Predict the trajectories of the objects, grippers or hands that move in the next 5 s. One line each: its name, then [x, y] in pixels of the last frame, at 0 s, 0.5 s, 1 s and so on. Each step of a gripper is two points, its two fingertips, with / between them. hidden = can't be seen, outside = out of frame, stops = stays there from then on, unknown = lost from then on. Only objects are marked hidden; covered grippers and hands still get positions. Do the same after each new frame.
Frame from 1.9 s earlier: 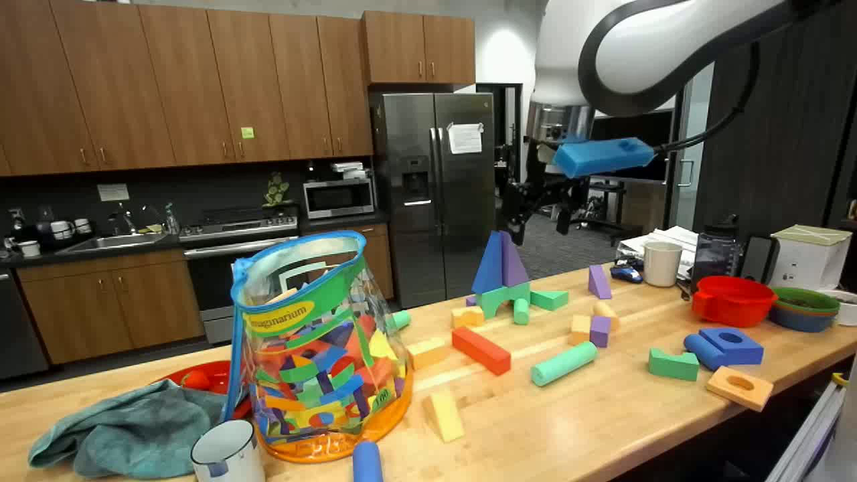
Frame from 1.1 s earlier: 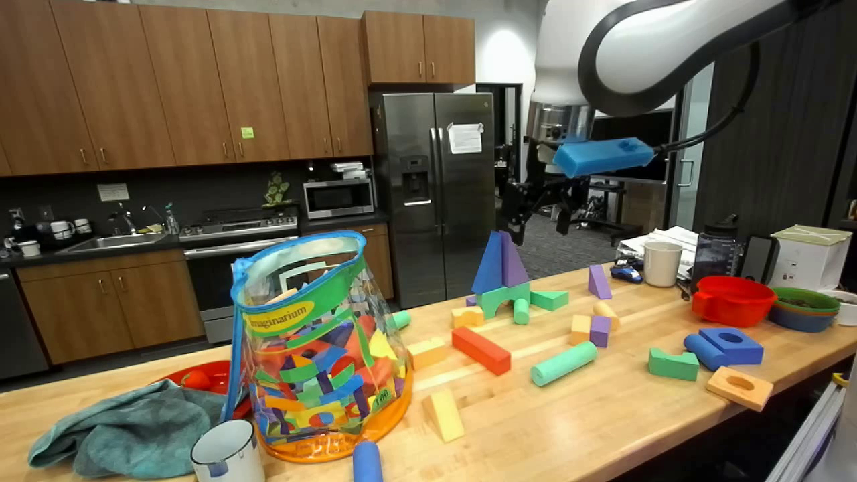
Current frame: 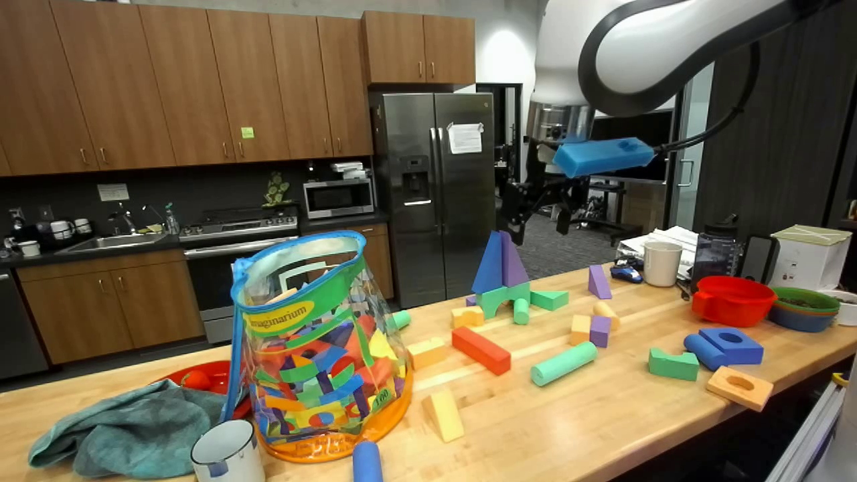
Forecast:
light orange wedge block: [443, 415] [443, 415] [443, 415] [443, 415] [443, 415] [443, 415] [443, 415] [443, 415] [445, 414] [451, 409] [464, 416]
gripper: [559, 234]/[518, 244] [557, 240]/[517, 253] [557, 273]/[520, 299] [556, 311]/[523, 343] [554, 341]/[521, 373] [543, 402]/[507, 438] [520, 419]/[481, 454] [478, 422]/[433, 447] [458, 397]/[417, 415] [478, 368]/[440, 388] [492, 391]/[452, 417]

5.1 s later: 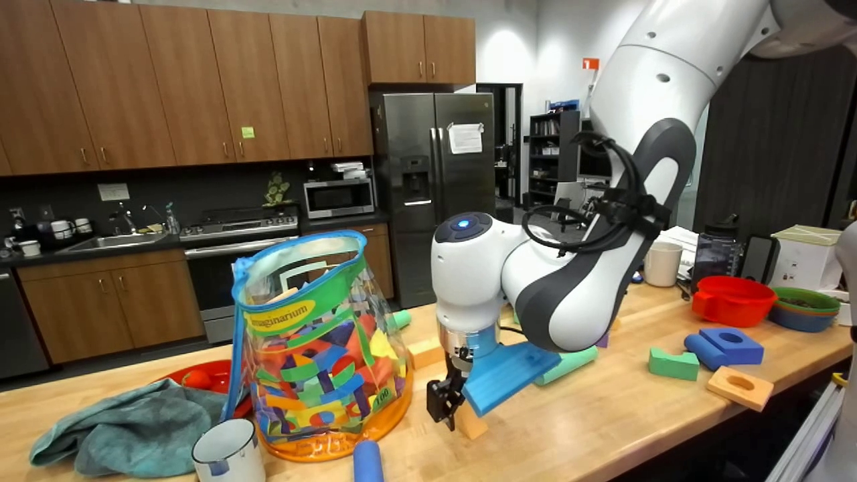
light orange wedge block: [466, 416] [466, 416] [465, 415] [469, 413] [481, 409] [497, 382] [471, 330] [415, 291] [349, 281] [276, 303] [204, 325]
gripper: [493, 395]/[452, 421] [489, 406]/[446, 433] [483, 389]/[443, 414] [480, 386]/[452, 403] [478, 391]/[460, 401] [504, 371]/[488, 385] [471, 314]/[453, 326] [421, 270]/[399, 277] [365, 249]/[340, 252] [305, 227]/[273, 225] [231, 303]/[193, 311]

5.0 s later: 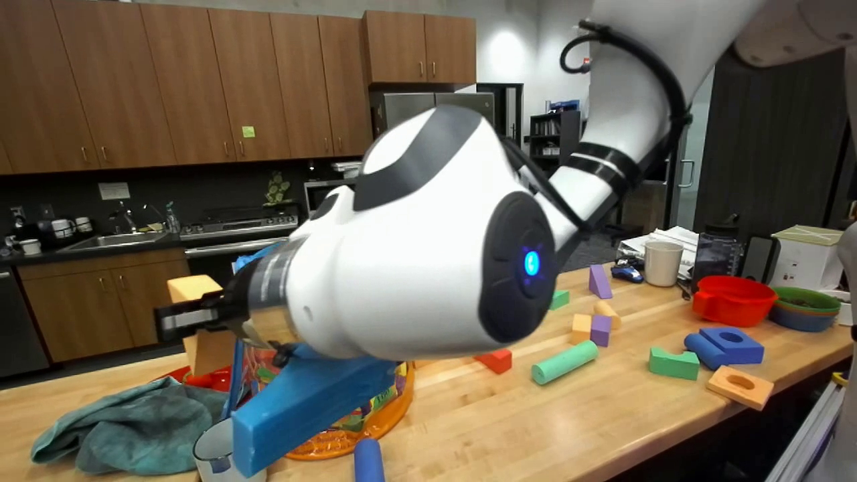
light orange wedge block: [204, 325] [103, 279] [43, 252] hidden hidden hidden hidden hidden hidden hidden hidden
gripper: [231, 303]/[193, 311] [114, 265]/[58, 272] [103, 227]/[49, 227] [135, 241]/[94, 241] [170, 237]/[134, 237] [210, 224]/[179, 219] [273, 212]/[249, 203] [316, 220]/[292, 208] [323, 236]/[271, 213] [280, 237]/[210, 210] [264, 227]/[189, 199]

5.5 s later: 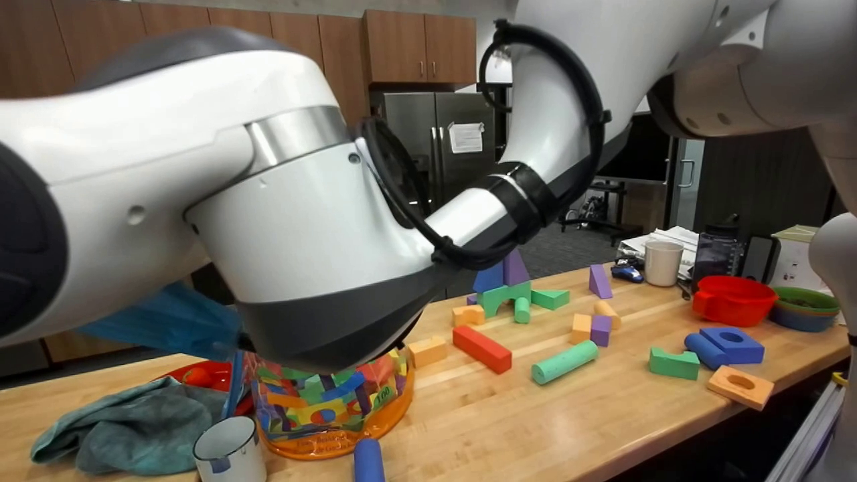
gripper: [265, 226]/[190, 198] [264, 230]/[189, 208] [271, 175]/[210, 146] [329, 154]/[278, 139] [359, 148]/[313, 149] [377, 185]/[338, 202] [376, 203]/[338, 221] [376, 198]/[338, 216] [389, 153]/[351, 155] [410, 155]/[376, 150] [434, 157]/[405, 149]

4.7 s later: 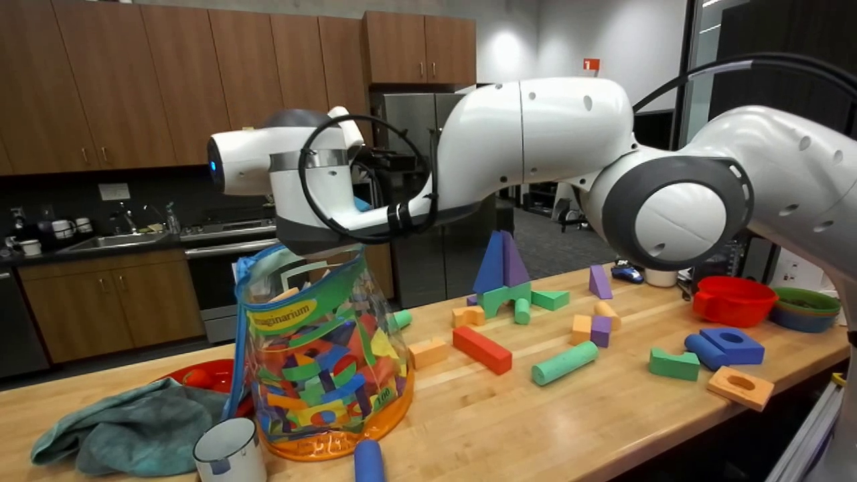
gripper: [422, 157]/[390, 151] [440, 166]/[413, 158] [445, 198]/[420, 189] [440, 211]/[414, 201] [442, 197]/[416, 185] [486, 158]/[467, 143] [496, 173]/[478, 160] [492, 190]/[474, 178] [497, 200]/[479, 187] [499, 218]/[482, 205] [500, 214]/[483, 203]

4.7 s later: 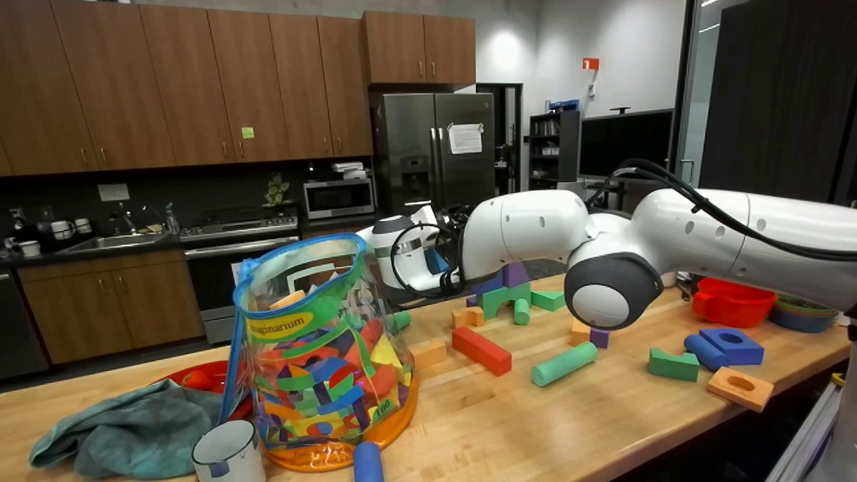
gripper: [500, 218]/[483, 205] [499, 207]/[482, 199] [493, 209]/[475, 205] [493, 220]/[474, 215] [490, 216]/[474, 202] [488, 223]/[472, 206] [487, 227]/[472, 210] [485, 227]/[471, 203] [484, 228]/[472, 201] [487, 217]/[481, 188] [486, 220]/[481, 190]

